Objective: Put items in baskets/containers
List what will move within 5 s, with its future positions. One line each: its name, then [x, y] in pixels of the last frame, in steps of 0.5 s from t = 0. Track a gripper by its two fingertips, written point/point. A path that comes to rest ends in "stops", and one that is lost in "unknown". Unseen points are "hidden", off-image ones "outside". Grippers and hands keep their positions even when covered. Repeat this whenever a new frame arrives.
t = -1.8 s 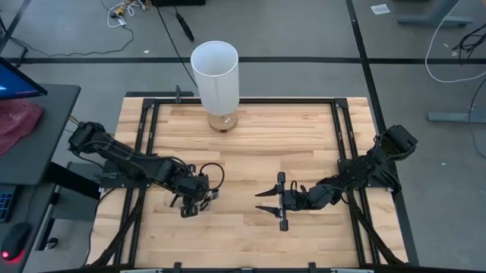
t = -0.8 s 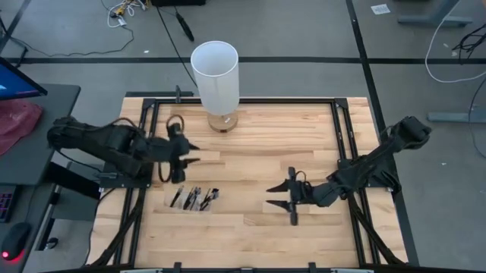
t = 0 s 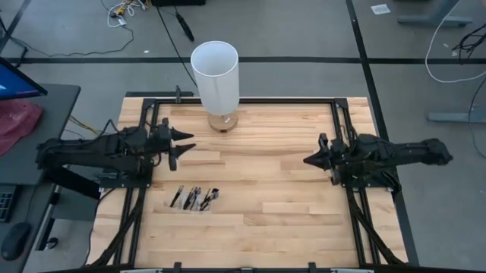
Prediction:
robot's left gripper: [195, 137]/[197, 146] [187, 134]/[189, 142] [187, 135]/[189, 143] [187, 139]/[189, 144] [191, 150]/[191, 150] [190, 156]/[190, 157] stops

